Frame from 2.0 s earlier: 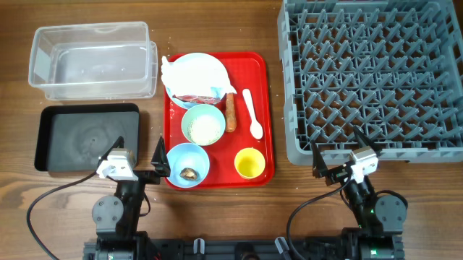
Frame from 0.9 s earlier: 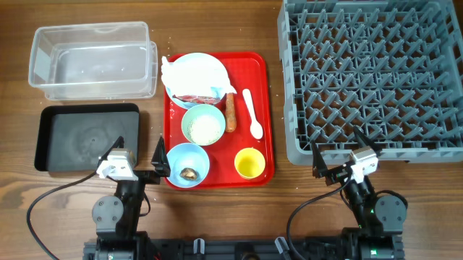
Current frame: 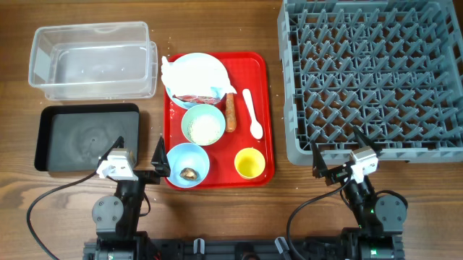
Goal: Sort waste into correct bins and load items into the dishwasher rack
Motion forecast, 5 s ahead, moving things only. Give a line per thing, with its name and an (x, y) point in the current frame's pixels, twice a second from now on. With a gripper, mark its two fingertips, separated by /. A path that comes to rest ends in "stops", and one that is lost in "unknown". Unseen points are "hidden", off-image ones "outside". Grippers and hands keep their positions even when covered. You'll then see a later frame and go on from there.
white crumpled napkin: (195, 77) (195, 77) (195, 77) (195, 77) (195, 77) (195, 77) (195, 77) (198, 80) (190, 72) (140, 36) (91, 73)
robot's left gripper: (123, 137)/(160, 138) (123, 137)/(160, 138) (122, 136)/(160, 137) (105, 118)/(148, 117) (117, 84)/(157, 78) (159, 78)/(191, 68) (171, 62)/(203, 52) (181, 86)/(208, 79) (194, 83)/(194, 83) (99, 21)/(99, 21) (75, 65)/(102, 43)
robot's right gripper: (313, 141)/(352, 127) (314, 141)/(352, 127) (316, 138)/(357, 124) (329, 126)/(375, 110) (327, 91)/(368, 81) (314, 82)/(348, 80) stops

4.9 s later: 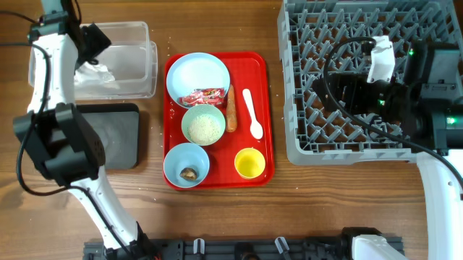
robot's left gripper: (73, 65)/(100, 44) (81, 63)/(107, 41) (83, 61)/(107, 36) (85, 43)/(116, 24) (130, 57)/(164, 47) (189, 85)/(221, 92) (191, 87)/(221, 93) (187, 90)/(217, 96) (182, 88)/(212, 92) stops

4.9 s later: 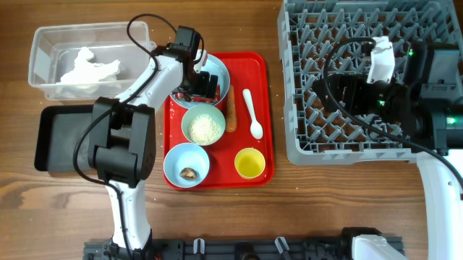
red candy wrapper: (198, 94) (209, 89) (207, 90) (207, 89) (193, 77) (156, 68) (123, 60) stops
green bowl: (203, 125) (203, 125) (203, 125) (203, 125) (203, 125) (203, 125) (203, 125) (203, 125) (199, 124) (180, 118) (160, 113)
white rice: (204, 129) (204, 129) (204, 129) (204, 129) (204, 129) (204, 129) (204, 129) (204, 129) (200, 128) (180, 123) (161, 118)
robot's left gripper: (183, 89)/(212, 93) (198, 87)/(198, 87) (202, 79)/(224, 87) (203, 83)/(221, 91) (203, 81)/(203, 81) (104, 48)/(121, 42) (103, 62)/(136, 51) (205, 120)/(233, 122) (216, 136)/(219, 136) (223, 122)/(223, 122) (183, 104)/(183, 104)

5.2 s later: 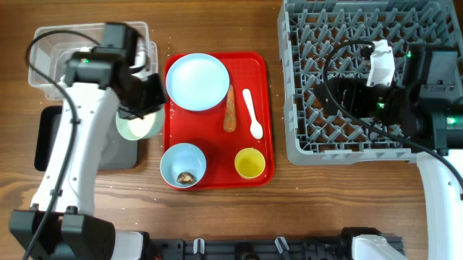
green bowl: (140, 118) (119, 137) (114, 134) (104, 125) (94, 117) (112, 118) (146, 123) (179, 127) (184, 128) stops
white rice: (141, 123) (114, 144) (109, 142) (101, 144) (93, 145) stops
blue bowl: (183, 165) (183, 165) (183, 165) (183, 165) (183, 165) (183, 166) (184, 168) (184, 169) (185, 170) (185, 170) (197, 165)
brown food scrap: (186, 178) (186, 178) (186, 178) (186, 178) (186, 178) (187, 179) (188, 181) (189, 182) (189, 183) (189, 183) (202, 176)
robot's left gripper: (160, 106)/(160, 106) (130, 121)/(130, 121) (118, 121)/(118, 121) (84, 119)/(84, 119) (78, 107)/(78, 107) (78, 107)/(78, 107) (165, 96)/(165, 96) (204, 132)/(206, 132) (190, 145)/(220, 147) (205, 170)/(211, 170) (207, 169)/(207, 169)

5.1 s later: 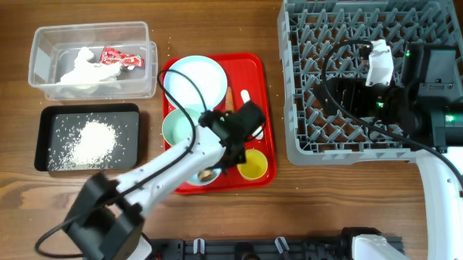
blue bowl: (200, 163) (101, 124) (84, 106) (81, 105) (88, 115) (157, 118) (184, 156) (187, 170) stops
brown food scrap: (205, 174) (102, 135) hidden hidden (82, 149) stops
carrot: (229, 111) (229, 111) (229, 111) (229, 111) (229, 111) (229, 111) (229, 111) (229, 111) (229, 111) (230, 111) (212, 114)
robot's left gripper: (221, 160)/(221, 160) (123, 110)/(123, 110) (72, 94)/(72, 94) (69, 102)/(69, 102) (75, 105)/(75, 105) (166, 110)/(166, 110) (213, 162)/(214, 162) (193, 172)/(220, 173) (220, 90)/(248, 90) (224, 115)/(236, 116) (230, 104)/(234, 104)

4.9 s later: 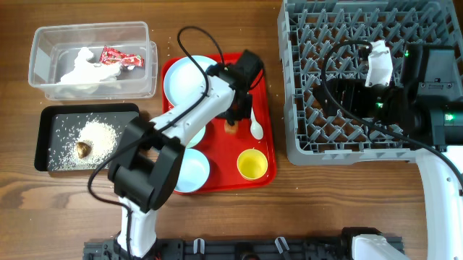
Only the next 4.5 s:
carrot: (231, 111) (138, 127) (83, 134) (85, 130) stops
robot's left gripper: (230, 114)/(234, 114) (111, 100)/(115, 97) (87, 144)/(89, 137) (85, 135)/(86, 127) (83, 129)/(91, 108) (154, 98)/(181, 87) (198, 100)/(228, 99) (143, 93)/(173, 81) (234, 160)/(256, 166) (241, 163)/(241, 163)
robot's right gripper: (314, 91)/(349, 90) (314, 91)/(349, 90) (314, 92)/(349, 91) (314, 93)/(348, 92) (314, 92)/(348, 92) (315, 86)/(349, 84) (286, 74)/(321, 70) (250, 98)/(274, 96) (318, 87)/(347, 92) (318, 92)/(347, 98)

